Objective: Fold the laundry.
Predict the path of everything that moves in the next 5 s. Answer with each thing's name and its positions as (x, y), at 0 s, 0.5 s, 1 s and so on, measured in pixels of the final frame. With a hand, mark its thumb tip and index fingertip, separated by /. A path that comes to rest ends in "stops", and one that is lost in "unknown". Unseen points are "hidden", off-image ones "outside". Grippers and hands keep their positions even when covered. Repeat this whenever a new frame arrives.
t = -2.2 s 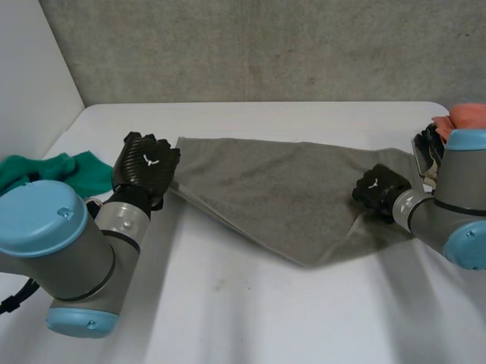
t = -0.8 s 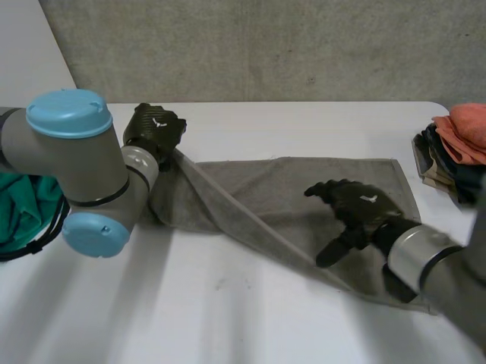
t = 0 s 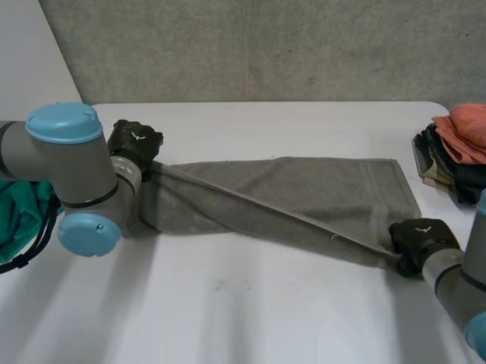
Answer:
gray towel: (281, 205) (292, 203) (289, 126) (275, 109) (269, 204) (281, 233) (281, 227) (290, 227) (327, 234) (270, 231) (265, 238)
left robot hand: (151, 165)/(158, 151) (106, 220)/(119, 199) (125, 80)/(132, 63) (127, 85)/(131, 68) (140, 222)/(145, 209) (147, 204)/(153, 189) (155, 199)/(165, 169) (164, 202)/(177, 164) (154, 207)/(172, 152) (142, 206)/(159, 136) (165, 206)/(187, 135)
right robot hand: (401, 267)/(393, 244) outside (453, 27)/(447, 9) (419, 80)/(412, 62) (397, 223)/(384, 207) (405, 204)/(394, 185) (415, 224)/(391, 177) (441, 231)/(421, 194) outside (251, 225)/(232, 203) (328, 253)/(295, 209)

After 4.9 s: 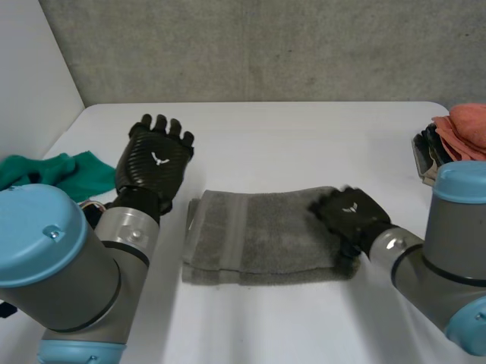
gray towel: (270, 237) (245, 242) (238, 245) (243, 247) (242, 243) (238, 233) (282, 179) (465, 36) (474, 122) stops
left robot hand: (166, 206)/(188, 136) (162, 205)/(182, 131) (187, 218)/(199, 136) (216, 286)/(224, 211) (209, 226)/(227, 142) (222, 221)/(248, 136) (231, 209)/(264, 121) (250, 192)/(289, 95) (266, 202)/(312, 103) (223, 175)/(260, 73) (64, 139)/(64, 70)
right robot hand: (345, 253)/(311, 208) (259, 254)/(228, 213) (271, 234)/(244, 161) (283, 263)/(255, 201) (288, 232)/(260, 166) (269, 241)/(248, 199) (258, 234)/(242, 206) outside outside outside (356, 167)/(325, 89)

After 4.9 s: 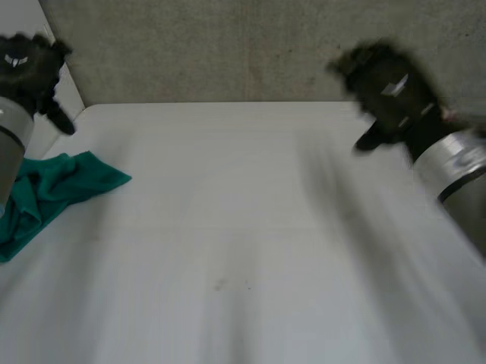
green towel: (44, 196) (44, 196) (122, 206) (200, 215) (247, 221) (244, 220) (252, 185) (251, 116) (248, 81) (254, 201) (259, 208)
left robot hand: (70, 130)/(68, 50) (43, 171)/(49, 152) (96, 182)/(110, 144) (150, 193)/(172, 137) (230, 217)/(269, 165) (282, 226)/(301, 206) (247, 145)/(260, 124) (189, 64)/(197, 51) (150, 43)/(155, 36) (197, 237)/(206, 218) (163, 228)/(183, 195)
right robot hand: (360, 147)/(330, 67) (338, 249)/(305, 180) (349, 240)/(316, 171) (360, 232)/(327, 163) (374, 246)/(344, 177) (339, 263)/(322, 218) (356, 182)/(343, 156) (387, 87)/(378, 69) (405, 48)/(398, 34) (369, 224)/(355, 206) (386, 228)/(371, 208)

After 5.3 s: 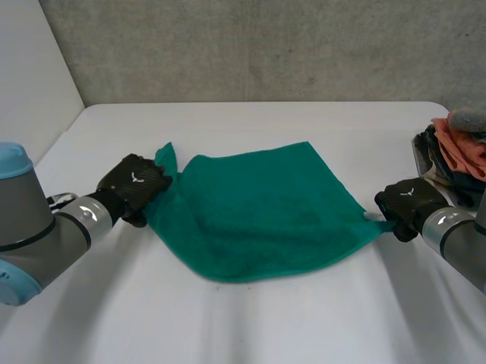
green towel: (262, 212) (262, 212) (267, 208) (260, 222) (252, 139) (254, 98) (259, 134) (265, 171) (254, 72) (255, 188) (272, 233)
left robot hand: (142, 222)/(169, 181) (155, 225)/(179, 191) (134, 207)/(154, 179) (117, 197)/(132, 174) (100, 103)/(108, 83) (99, 61)/(104, 43) (112, 97)/(117, 80) (124, 132)/(131, 116) (90, 41)/(94, 34) (133, 207)/(141, 188) (124, 262)/(134, 245)
right robot hand: (396, 231)/(381, 209) (396, 234)/(380, 212) (420, 215)/(401, 194) (418, 185)/(402, 166) (417, 88)/(408, 69) (422, 50)/(415, 30) (421, 81)/(413, 59) (420, 112)/(411, 89) (434, 44)/(428, 37) (389, 210)/(375, 192) (427, 235)/(411, 217)

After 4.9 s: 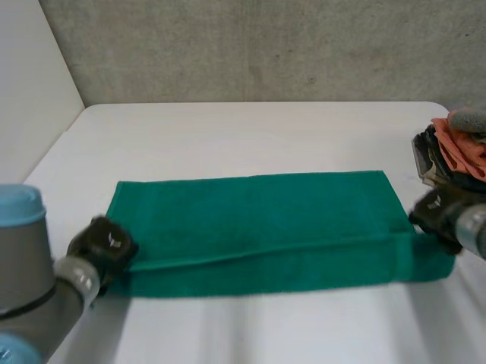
green towel: (273, 235) (268, 225) (262, 215) (278, 212) (308, 220) (262, 220) (256, 220) (260, 220) (260, 220) (296, 225) (285, 226)
left robot hand: (124, 268)/(134, 253) (123, 238)/(134, 213) (122, 208)/(134, 173) (115, 191)/(128, 145) (115, 188)/(130, 131) (133, 184)/(150, 120) (155, 187)/(175, 119) (144, 198)/(164, 129) (149, 202)/(171, 131) (152, 199)/(174, 124) (185, 180)/(205, 96)
right robot hand: (428, 235)/(413, 219) (421, 237)/(404, 210) (413, 239)/(396, 202) (428, 223)/(413, 199) (434, 215)/(415, 186) (320, 216)/(286, 165) (335, 216)/(312, 175) (287, 224)/(252, 170) (330, 238)/(309, 200) (387, 227)/(373, 196) (277, 224)/(260, 203)

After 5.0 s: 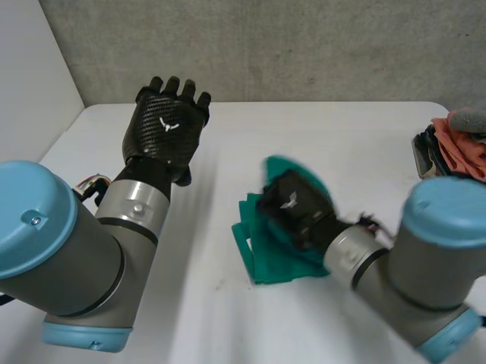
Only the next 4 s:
green towel: (285, 226) (285, 237) (282, 237) (279, 238) (277, 235) (278, 229) (278, 218) (399, 32) (474, 107)
left robot hand: (185, 180)/(205, 96) (259, 190)/(282, 110) (253, 203)/(278, 123) (247, 217)/(274, 137) (243, 226)/(271, 146) (242, 229)/(269, 149) (240, 231)/(268, 151) (264, 192)/(305, 96) (281, 222)/(330, 127)
right robot hand: (277, 224)/(260, 203) (330, 223)/(308, 151) (322, 248)/(295, 179) (315, 273)/(281, 208) (309, 282)/(272, 220) (305, 265)/(272, 210) (298, 238)/(277, 206) (444, 39)/(429, 11) outside

